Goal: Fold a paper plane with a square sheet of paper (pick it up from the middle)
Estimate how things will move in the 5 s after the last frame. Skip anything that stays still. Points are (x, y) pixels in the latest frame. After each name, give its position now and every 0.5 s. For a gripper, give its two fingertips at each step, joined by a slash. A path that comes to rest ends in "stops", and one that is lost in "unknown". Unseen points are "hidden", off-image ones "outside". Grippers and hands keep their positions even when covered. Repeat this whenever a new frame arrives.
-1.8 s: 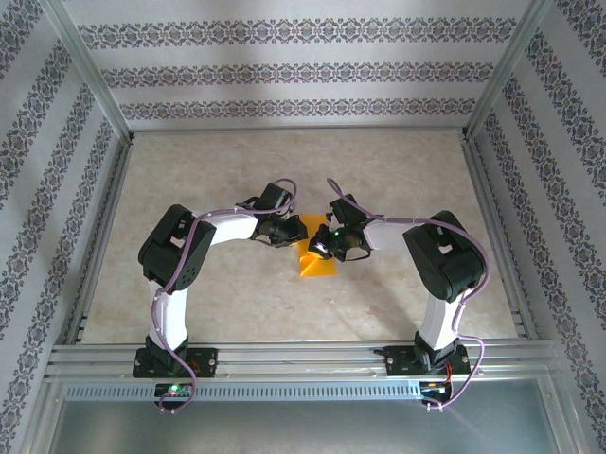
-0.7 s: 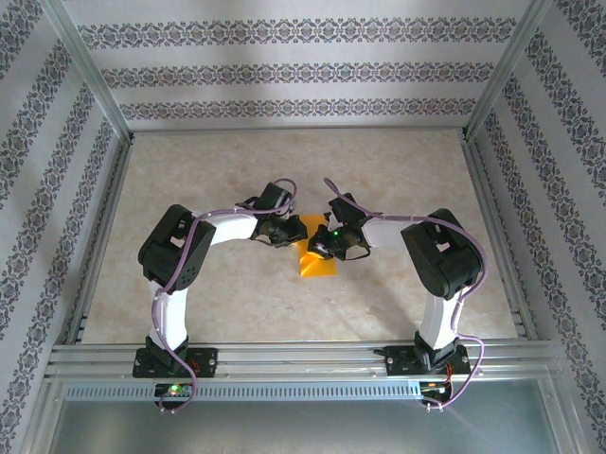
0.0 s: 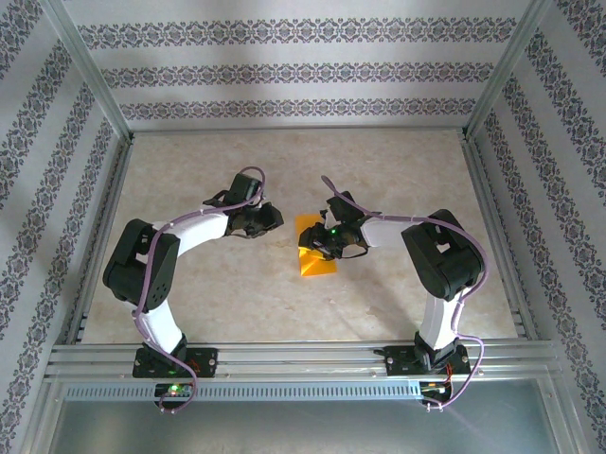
robot's left gripper: (277, 225)/(281, 223) (289, 233)/(293, 231) (302, 250)/(304, 249) (301, 250)/(302, 249) (301, 249)/(301, 249) (300, 249)/(300, 249) (300, 250)/(300, 250) (300, 249)/(300, 249) stops
robot's right gripper: (301, 247)/(311, 253) (306, 251)/(310, 254) (309, 254)/(309, 254) (309, 254)/(309, 254) (310, 251)/(311, 251) (314, 248)/(314, 248) (328, 247)/(328, 247) (321, 243)/(321, 243) (339, 241)/(339, 241) (316, 252)/(316, 252) (317, 252)/(317, 252)

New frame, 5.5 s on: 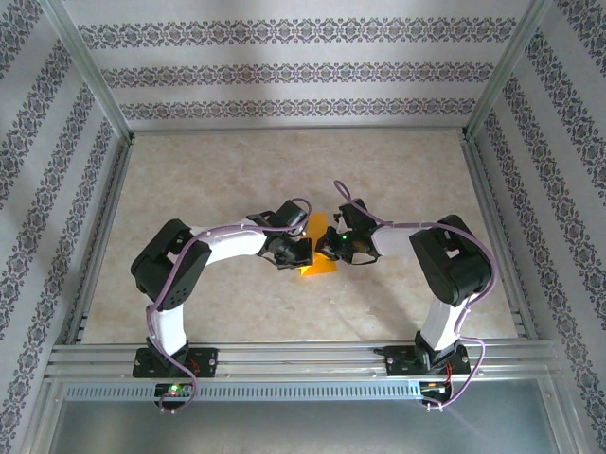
robot's left gripper: (309, 265)/(310, 265) (307, 268)/(308, 268) (296, 281)/(297, 281) (307, 265)/(307, 265) (299, 275)/(299, 275) (305, 267)/(305, 267) (304, 271)/(304, 271) stops
robot's right gripper: (317, 252)/(317, 252) (316, 252)/(316, 252) (315, 252)/(315, 252) (315, 252)/(315, 252) (315, 252)/(315, 252) (315, 252)/(315, 252) (315, 251)/(315, 251) (308, 256)/(308, 256) (309, 261)/(309, 261) stops

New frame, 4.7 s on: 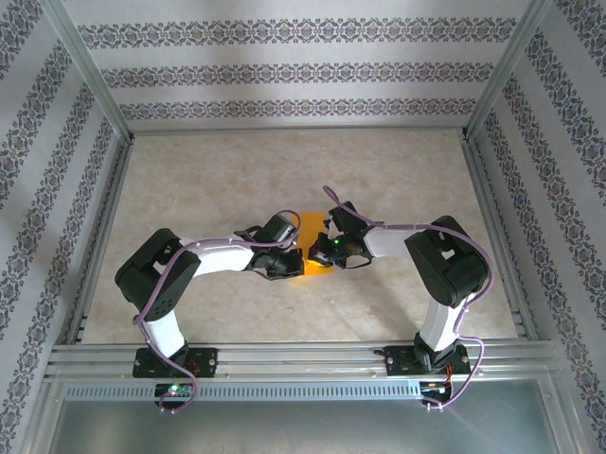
orange paper sheet: (312, 244) (312, 244) (313, 244) (314, 244) (314, 244) (314, 244) (314, 244) (314, 244) (314, 244) (315, 235) (310, 212)
robot's left gripper: (301, 273)/(301, 273) (301, 273)/(301, 273) (302, 273)/(302, 273) (302, 272)/(302, 272) (306, 249)/(309, 248) (302, 248)/(303, 248) (300, 249)/(301, 249) (300, 249)/(301, 249) (300, 249)/(301, 248) (290, 245)/(294, 243) (278, 224)/(292, 210)
robot's right gripper: (309, 260)/(309, 260) (306, 263)/(306, 263) (315, 255)/(315, 255) (344, 228)/(344, 228) (327, 240)/(335, 245) (322, 244)/(329, 250) (319, 246)/(326, 252) (315, 245)/(322, 250) (311, 244)/(315, 248) (314, 246)/(314, 246) (316, 207)/(316, 208)

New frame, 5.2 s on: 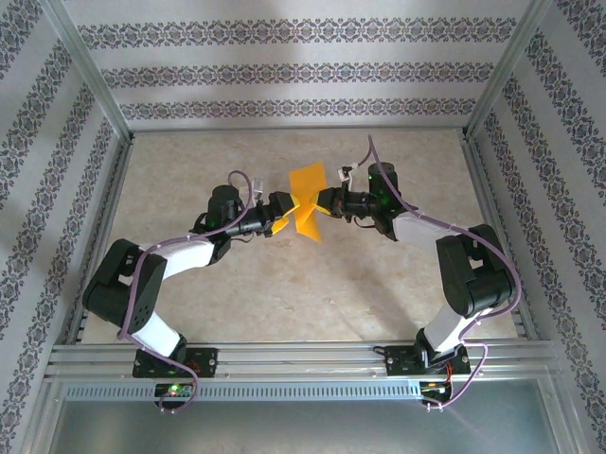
orange paper sheet: (307, 200) (304, 195) (302, 195) (287, 193) (260, 201) (273, 219) (284, 228) (284, 228) (284, 228) (292, 230) (301, 231)
robot's left gripper: (289, 219)/(299, 204) (299, 213)/(302, 207) (300, 211)/(301, 210) (283, 207)/(284, 207) (257, 207)/(257, 207) (269, 224)/(269, 225) (288, 238)/(303, 243) (234, 227)/(259, 217) (215, 231)/(241, 216) (219, 232)/(245, 217) (243, 236)/(266, 222)
robot's right gripper: (312, 202)/(312, 202) (308, 200)/(308, 200) (309, 202)/(310, 204) (344, 199)/(355, 209) (366, 196)/(390, 206) (371, 199)/(396, 209) (374, 200)/(396, 211) (313, 232)/(329, 236) (272, 244)/(285, 246) (290, 252)/(303, 250) (299, 235)/(314, 235)

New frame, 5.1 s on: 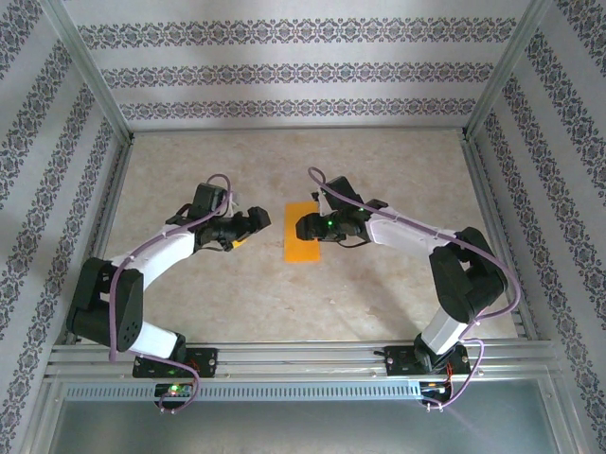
orange paper sheet: (302, 232) (302, 231) (302, 230) (302, 229) (302, 228) (302, 229) (302, 229) (300, 228) (300, 227) (297, 230) (291, 241)
robot's left gripper: (247, 237)/(269, 224) (271, 253)/(289, 242) (280, 253)/(288, 247) (287, 250)/(293, 245) (290, 238)/(295, 234) (290, 238)/(294, 235) (291, 239)/(291, 239) (290, 238)/(291, 238) (291, 238)/(291, 237) (285, 239)/(289, 233) (269, 225)/(276, 216)
robot's right gripper: (299, 233)/(315, 234) (302, 238)/(317, 242) (305, 238)/(318, 243) (305, 238)/(318, 243) (306, 238)/(318, 243) (305, 237)/(318, 243) (305, 228)/(320, 230) (291, 253)/(306, 239) (295, 256)/(304, 243) (296, 252)/(298, 250) (290, 263)/(290, 263)

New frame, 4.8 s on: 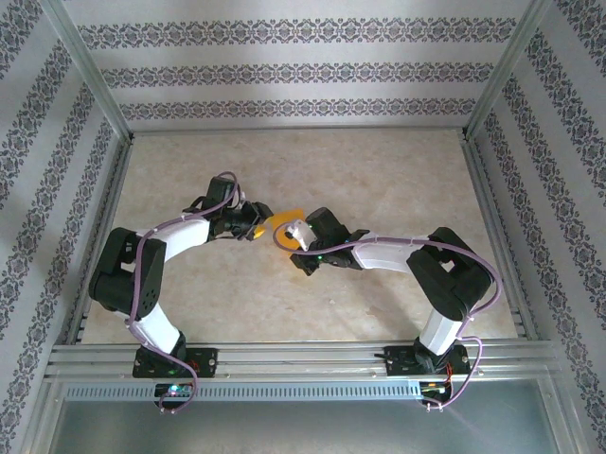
robot's left gripper: (265, 228)/(273, 218) (280, 231)/(284, 227) (280, 236)/(282, 235) (280, 236)/(281, 236) (281, 236)/(282, 236) (281, 236)/(282, 236) (281, 236)/(282, 235) (271, 226)/(275, 223) (283, 250)/(284, 250) (284, 256)/(284, 255) (283, 258)/(284, 257)
robot's right gripper: (293, 259)/(294, 258) (283, 266)/(284, 265) (286, 265)/(287, 264) (289, 260)/(290, 259) stops

